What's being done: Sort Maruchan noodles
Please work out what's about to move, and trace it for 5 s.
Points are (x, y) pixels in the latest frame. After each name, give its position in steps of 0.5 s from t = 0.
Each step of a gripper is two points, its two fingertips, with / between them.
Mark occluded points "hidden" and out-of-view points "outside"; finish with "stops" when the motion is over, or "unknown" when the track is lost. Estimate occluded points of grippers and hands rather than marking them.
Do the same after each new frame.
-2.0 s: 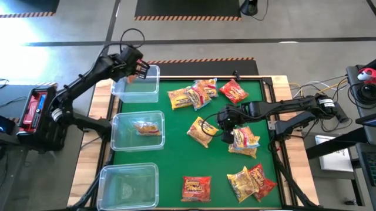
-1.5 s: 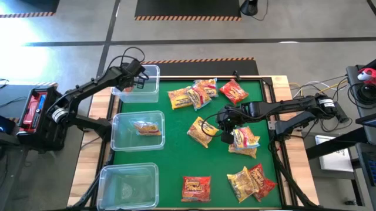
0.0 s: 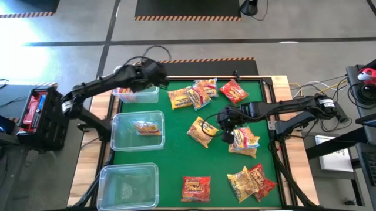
robot's left gripper: (151, 75)/(157, 76) (171, 81)/(176, 84) (182, 91)/(185, 95) (197, 111)/(200, 116) (199, 124)/(202, 128) (192, 128)/(196, 131) (189, 128)/(192, 131) stops
robot's right gripper: (219, 128)/(219, 128) (228, 133)/(228, 133) (233, 132)/(233, 132) (238, 123)/(238, 123) (226, 126)/(228, 124) (213, 127)/(215, 125) (212, 124)/(215, 122) (209, 126)/(213, 123) (203, 130)/(207, 129) (203, 133)/(206, 133) (206, 138)/(207, 137)

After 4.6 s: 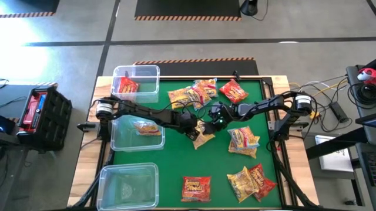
yellow noodle packet: (200, 134) (203, 139) (207, 143) (209, 143) (209, 142) (209, 142) (205, 142) (203, 139) (206, 134) (208, 131) (206, 131)
robot's left gripper: (188, 128)/(192, 131) (189, 130)/(192, 134) (197, 132)/(199, 134) (195, 130)/(197, 133) (193, 138)/(198, 140) (194, 137)/(199, 138) (194, 135)/(199, 135) stops
robot's right gripper: (203, 134)/(206, 133) (207, 139)/(208, 138) (214, 143)/(214, 140) (213, 136)/(213, 133) (214, 140)/(215, 138) (220, 144)/(221, 142) (216, 142)/(217, 140) (216, 141)/(217, 138) (219, 133)/(220, 130) (217, 135)/(218, 132) (214, 136)/(215, 133)

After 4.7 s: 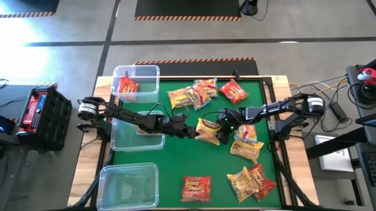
yellow noodle packet: (208, 131) (204, 130) (203, 130) (204, 130) (204, 130) (204, 129) (200, 135) (195, 143) (162, 166) (125, 175) (116, 179)
clear plastic bin: (138, 131) (138, 131) (138, 131) (142, 132) (143, 132) stops
robot's left gripper: (193, 134)/(199, 134) (191, 132)/(197, 132) (190, 131)/(197, 130) (198, 132)/(204, 132) (201, 132)/(205, 133) (200, 131)/(204, 132) (203, 128)/(206, 130) (192, 139)/(195, 141) (147, 168)/(151, 170) (115, 185)/(119, 187) (112, 184)/(116, 186)
robot's right gripper: (217, 137)/(218, 134) (215, 137)/(216, 134) (215, 138)/(217, 135) (215, 138)/(216, 135) (214, 138)/(215, 135) (216, 135)/(217, 132) (221, 132)/(222, 129) (220, 129)/(221, 126) (221, 130)/(223, 127) stops

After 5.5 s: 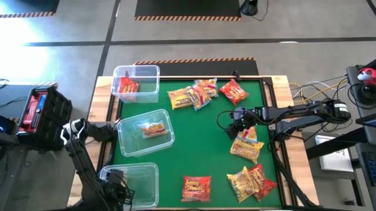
yellow noodle packet: (116, 183) (117, 182) (132, 189) (133, 190) (135, 190) (136, 191) (137, 191) (136, 192) (139, 190) (142, 189) (143, 188)
red noodle packet: (196, 189) (196, 189) (196, 189) (196, 189) (196, 189) (196, 189) (192, 176) (194, 166) stops
robot's left gripper: (111, 189)/(118, 191) (105, 187)/(112, 188) (125, 183)/(131, 185) (146, 173)/(151, 176) (152, 175)/(157, 178) (172, 182)/(176, 186) (188, 196)/(192, 200) (183, 185)/(189, 189) (187, 172)/(191, 175) (184, 170)/(187, 174) (191, 173)/(195, 177)
robot's right gripper: (225, 131)/(227, 129) (225, 131)/(227, 129) (213, 147)/(213, 145) (205, 178)/(205, 175) (203, 196)/(202, 193) (204, 191)/(204, 187) (199, 178)/(199, 174) (202, 169)/(203, 165) (202, 166)/(203, 162) (202, 166)/(203, 162) (207, 165)/(207, 161)

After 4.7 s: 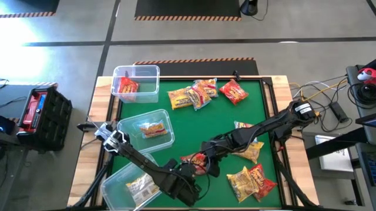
red noodle packet: (194, 164) (195, 164) (195, 164) (194, 164) (194, 165) (195, 163) (197, 161) (197, 161) (200, 164) (203, 163) (202, 158)
robot's left gripper: (188, 172)/(191, 176) (191, 172)/(195, 175) (186, 172)/(188, 174) (185, 171)/(188, 173) (185, 171)/(187, 173) (185, 168)/(188, 170) (186, 166)/(188, 168) (190, 167)/(192, 169) (190, 174)/(192, 176) (180, 169)/(181, 171) (171, 146)/(172, 148)
robot's right gripper: (204, 166)/(204, 162) (207, 165)/(208, 161) (209, 164)/(210, 160) (206, 157)/(208, 152) (201, 154)/(203, 149) (199, 154)/(202, 150) (202, 160)/(204, 156) (202, 159)/(203, 157) (205, 163)/(205, 161) (209, 162)/(209, 160) (208, 155)/(208, 153)

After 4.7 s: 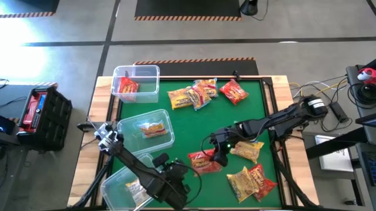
red noodle packet: (205, 162) (201, 155) (196, 148) (192, 141) (189, 133) (186, 129) (184, 129) (183, 128) (176, 117) (147, 90) (133, 79)
robot's left gripper: (179, 167)/(181, 168) (173, 148)/(174, 150) (169, 137)/(170, 138) (170, 138)/(173, 143) (173, 125)/(176, 134) (179, 123)/(181, 133) (182, 127)/(183, 133) (183, 127)/(183, 133) (176, 110)/(177, 114) (141, 79)/(146, 79) (128, 78)/(133, 78)
robot's right gripper: (210, 160)/(211, 158) (207, 153)/(207, 151) (203, 150)/(203, 148) (201, 135)/(201, 132) (198, 129)/(198, 125) (194, 129)/(194, 125) (192, 129)/(191, 125) (195, 129)/(194, 123) (210, 125)/(210, 118) stops

